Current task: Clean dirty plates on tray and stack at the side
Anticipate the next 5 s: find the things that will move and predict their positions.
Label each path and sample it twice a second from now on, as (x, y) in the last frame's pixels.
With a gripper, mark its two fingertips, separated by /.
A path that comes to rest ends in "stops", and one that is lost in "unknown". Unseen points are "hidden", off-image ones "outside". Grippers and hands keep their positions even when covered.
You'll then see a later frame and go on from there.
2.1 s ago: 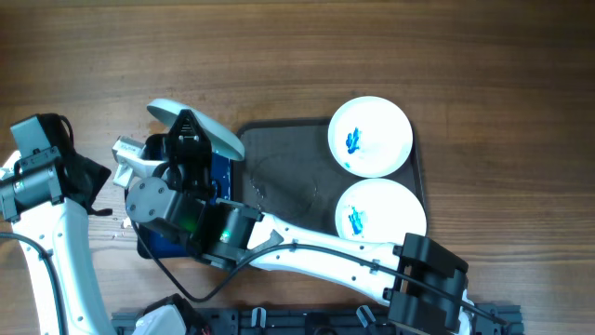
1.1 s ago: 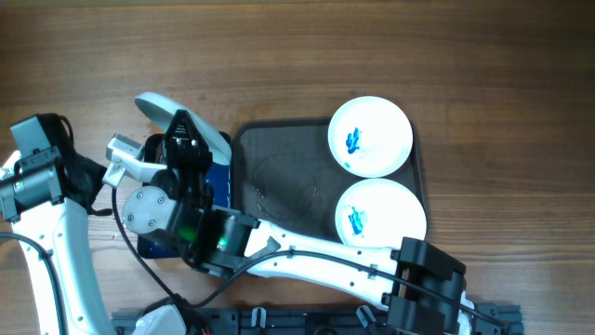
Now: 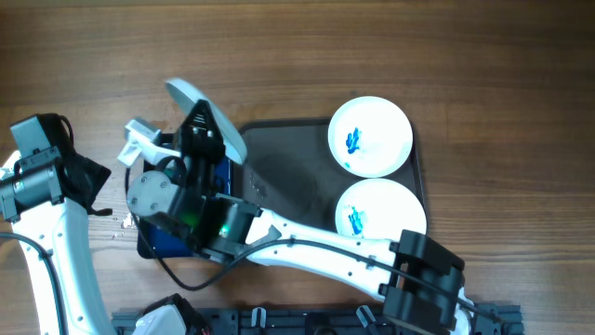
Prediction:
pale white plate: (206, 121) (239, 173) (347, 87) (492, 102) (484, 112) stops
white plate with blue stain: (370, 137) (370, 137) (370, 137) (370, 137) (370, 137) (370, 137) (370, 137) (364, 137) (340, 142) (320, 159) (320, 161)
robot's left gripper: (47, 228)/(81, 183) (47, 228)/(81, 183) (47, 228)/(81, 183) (47, 228)/(81, 183) (47, 228)/(81, 183) (47, 228)/(81, 183) (47, 228)/(81, 183) (47, 228)/(81, 183) (47, 228)/(81, 183) (56, 219)/(88, 173) (161, 184)/(200, 160)
robot's right gripper: (203, 101)/(203, 101) (264, 137)/(265, 137) (403, 80)/(404, 80) (536, 127)/(536, 127) (507, 134)/(523, 153) (496, 68)/(526, 87) (390, 134)/(418, 142) (389, 142)/(398, 146) (366, 156)/(366, 156) (358, 161)/(358, 161) (358, 164)/(359, 164)

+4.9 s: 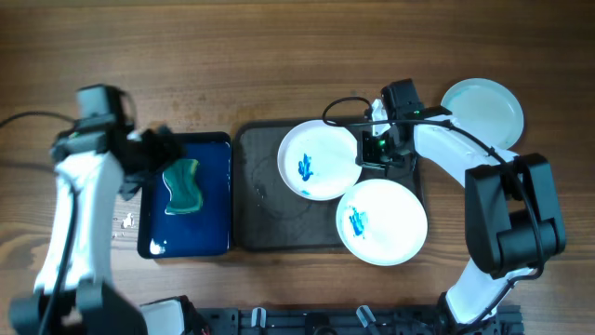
white plate with blue stain: (320, 160) (321, 163) (321, 164) (321, 165) (321, 165) (306, 175) (299, 177) (296, 178) (291, 180) (299, 178) (303, 175)
green sponge: (182, 186) (184, 188) (190, 186) (194, 185) (198, 179) (209, 162) (262, 171) (293, 183) (274, 188) (290, 186) (314, 179)
robot's left gripper: (137, 180)/(175, 151) (177, 195)/(213, 180) (189, 188)/(195, 185) (192, 178)/(193, 178) (195, 182)/(195, 182) (198, 159)/(198, 159) (277, 160)/(278, 160) (285, 179)/(285, 179) (251, 189)/(251, 189) (285, 181)/(285, 181) (323, 175)/(323, 175)
robot's right gripper: (358, 162)/(358, 162) (358, 165)/(359, 165) (358, 165)/(359, 165) (358, 165)/(359, 165) (359, 166)/(359, 166) (350, 167)/(350, 167) (336, 171)/(336, 171) (336, 173)/(336, 173) (328, 177)/(329, 177) (342, 172)/(342, 172) (342, 172)/(343, 172)

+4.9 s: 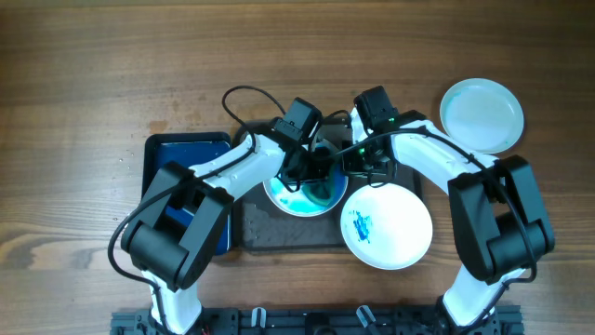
white plate with blue stain: (305, 176) (296, 172) (298, 183) (299, 183) (300, 183) (300, 182) (300, 182) (301, 177) (306, 164) (313, 151) (319, 134)
green sponge: (319, 181) (293, 174) (295, 188) (285, 188) (275, 187) (248, 193) (210, 203) (187, 208) (184, 203) stops
robot's left gripper: (326, 177)/(326, 177) (284, 168)/(284, 167) (288, 182)/(288, 182) (325, 184)/(325, 184) (291, 182)/(291, 182) (208, 172)/(208, 171) (176, 202)/(179, 199) (158, 188)/(200, 163) (146, 197)/(195, 175) stops
robot's right gripper: (342, 172)/(343, 172) (336, 174)/(336, 174) (337, 178)/(337, 178) (341, 177)/(342, 177) (339, 178)/(339, 178) (339, 178)/(339, 178) (338, 177)/(339, 177) (338, 177)/(339, 177) (345, 167)/(346, 167) (354, 140)/(355, 140) (367, 120)/(367, 120)

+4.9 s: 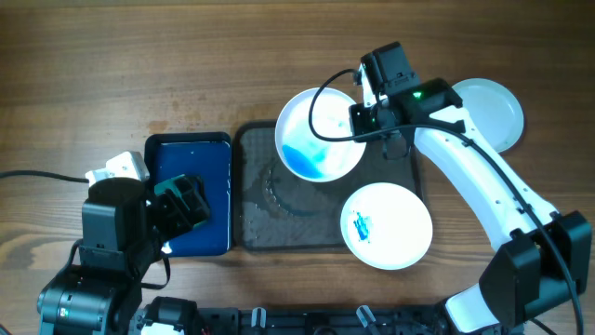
white plate with blue stain: (321, 135) (314, 131) (250, 151) (196, 160) (185, 151) (187, 143) (189, 135) (187, 126) stops
robot's left gripper: (146, 199)/(195, 177) (134, 199)/(184, 175) (106, 200)/(159, 171) (66, 191)/(118, 151) (58, 194)/(111, 152) stops
robot's right gripper: (364, 125)/(364, 125) (355, 121)/(355, 121) (281, 142)/(281, 142) (239, 133)/(239, 133) (223, 137)/(224, 137) (210, 112)/(210, 112) (210, 105)/(210, 104) (202, 96)/(202, 96) (192, 99)/(192, 99) stops

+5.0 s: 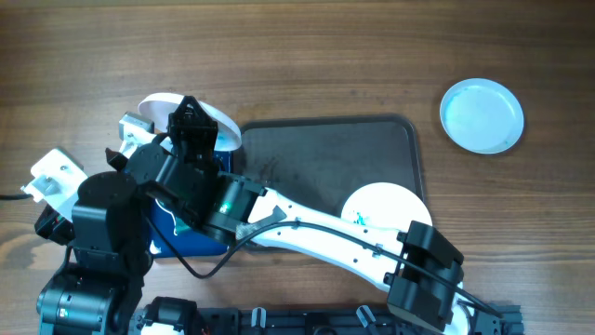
pale white plate: (482, 115) (482, 115) (482, 115) (482, 115) (482, 115) (474, 109) (470, 104) stops
white plate with blue stain: (190, 122) (190, 138) (236, 110) (406, 98) (481, 107) (479, 108) (470, 102) stops
robot's right gripper: (188, 99)/(188, 98) (195, 113)/(195, 113) (283, 91)/(283, 91) (469, 95)/(469, 95) (521, 148)/(521, 150) (485, 124)/(487, 126) (468, 116)/(477, 122) (425, 193)/(442, 205) (405, 237)/(419, 249) (386, 178)/(400, 188) (420, 191)/(440, 199)

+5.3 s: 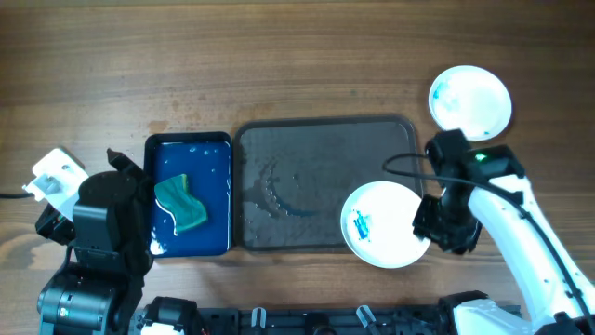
white plate with blue stain: (387, 224) (387, 224) (377, 215) (358, 195) (352, 185) (349, 183) (348, 184) stops
green sponge: (180, 204) (180, 204) (180, 204) (180, 204) (180, 204) (181, 204) (184, 205) (185, 207) (180, 207) (186, 198) (205, 184)
robot's left gripper: (55, 195)/(108, 153) (55, 195)/(108, 153) (55, 195)/(108, 153) (55, 195)/(108, 153) (59, 194)/(111, 153) (169, 202)/(214, 186) (184, 214)/(211, 195) (171, 221)/(200, 198) (154, 215)/(161, 206) (177, 195)/(177, 195) (191, 180)/(191, 180)
robot's right gripper: (423, 241)/(442, 250) (410, 253)/(429, 264) (404, 252)/(410, 256) (393, 208)/(393, 208) (386, 204)/(386, 204) (384, 202)/(385, 203) stops

